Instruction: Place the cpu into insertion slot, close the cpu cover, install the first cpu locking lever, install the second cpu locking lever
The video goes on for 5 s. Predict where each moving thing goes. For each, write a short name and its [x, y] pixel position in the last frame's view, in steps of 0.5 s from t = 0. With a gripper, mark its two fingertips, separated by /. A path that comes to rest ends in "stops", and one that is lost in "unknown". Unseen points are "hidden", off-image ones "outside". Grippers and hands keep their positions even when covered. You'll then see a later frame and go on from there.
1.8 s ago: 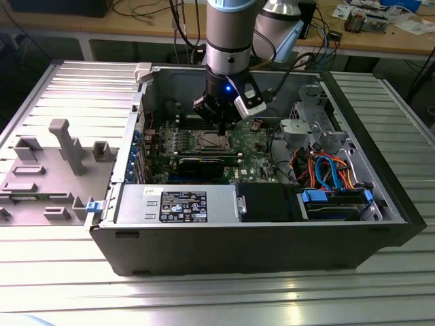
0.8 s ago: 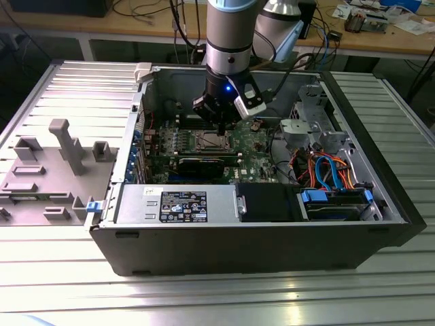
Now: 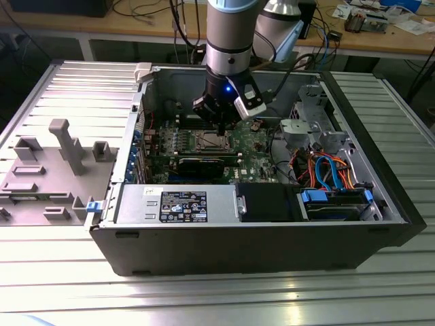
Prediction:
metal cpu locking lever: [226, 141] [225, 142] [224, 142] [223, 143] [220, 144] [218, 145] [216, 146] stops
gripper: [221, 134]/[221, 134] [221, 136]/[221, 136] [220, 139]/[220, 139] [218, 141]/[218, 141] [214, 143]/[213, 143] [210, 144]/[210, 144] [206, 146]/[206, 146] [205, 147]/[205, 147] [205, 147]/[205, 147] [202, 147]/[202, 147] [201, 147]/[201, 147]

